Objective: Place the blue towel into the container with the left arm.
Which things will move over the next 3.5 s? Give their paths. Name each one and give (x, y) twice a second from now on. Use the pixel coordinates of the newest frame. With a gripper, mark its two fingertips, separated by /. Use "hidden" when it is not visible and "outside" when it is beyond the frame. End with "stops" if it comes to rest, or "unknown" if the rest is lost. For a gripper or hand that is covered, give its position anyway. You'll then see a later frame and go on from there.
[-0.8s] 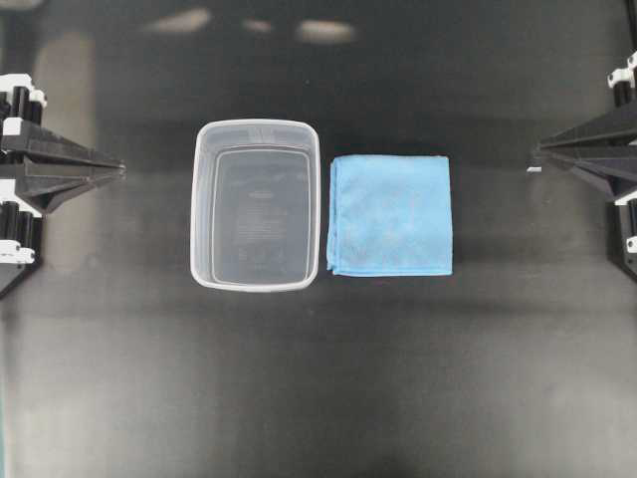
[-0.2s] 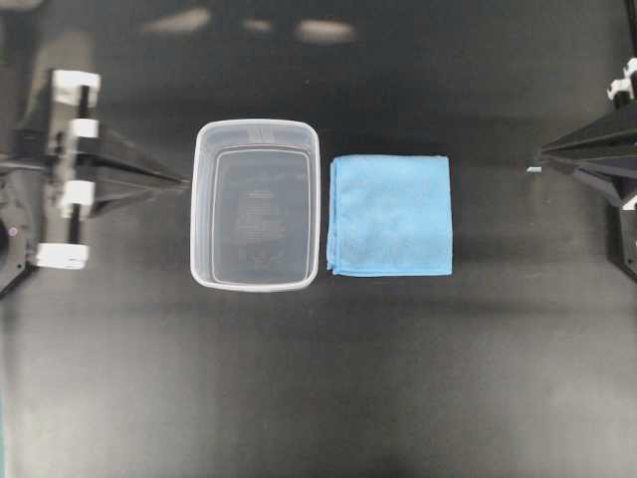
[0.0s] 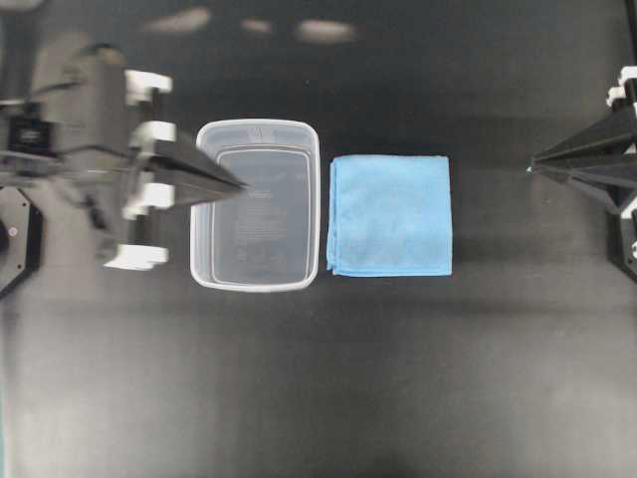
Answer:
blue towel: (390, 215) (390, 215) (390, 215) (390, 215) (394, 216) (404, 210) (336, 190) (261, 182)
robot's left gripper: (230, 179)/(230, 187) (326, 179)/(327, 187) (389, 162)/(390, 231) (400, 191)/(400, 252) (397, 205)/(397, 246) (426, 206)/(426, 216) (345, 164)/(345, 176) (259, 161)/(260, 172)
robot's right gripper: (542, 170)/(540, 153) (564, 201)/(550, 120) (591, 193)/(574, 110) (604, 189)/(586, 105) (605, 189)/(587, 105) (614, 188)/(595, 103) (619, 189)/(600, 104) (619, 189)/(599, 105)

